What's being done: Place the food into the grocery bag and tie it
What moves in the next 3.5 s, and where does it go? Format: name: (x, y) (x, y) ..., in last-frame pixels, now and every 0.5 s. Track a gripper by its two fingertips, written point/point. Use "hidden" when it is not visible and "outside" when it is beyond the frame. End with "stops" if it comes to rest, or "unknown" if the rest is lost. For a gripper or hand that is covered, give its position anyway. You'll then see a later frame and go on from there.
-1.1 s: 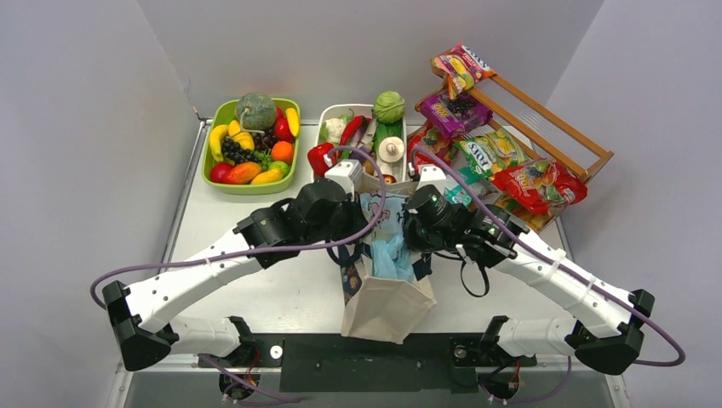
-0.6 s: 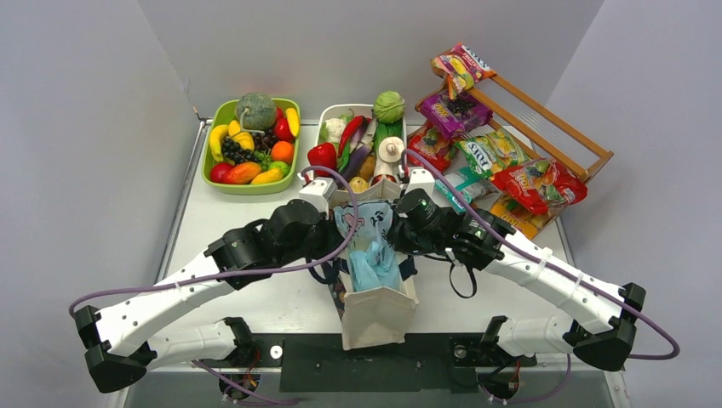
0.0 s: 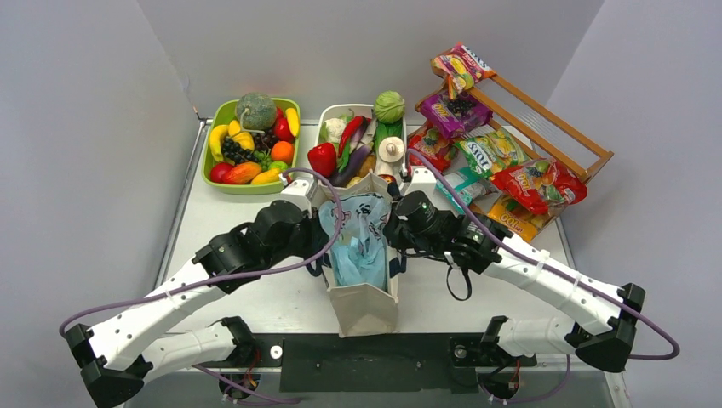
robot's left gripper: (323, 236)/(328, 237) (296, 221)/(325, 226) (240, 219)/(274, 221) (217, 242)/(255, 239) (224, 233)/(261, 232) (227, 224)/(264, 222) (229, 227)/(265, 224) (233, 225)/(269, 223)
robot's right gripper: (384, 230)/(388, 230) (375, 221)/(401, 221) (399, 208)/(435, 210) (440, 210)/(474, 217) (456, 216)/(488, 223) (462, 216)/(494, 226) stops

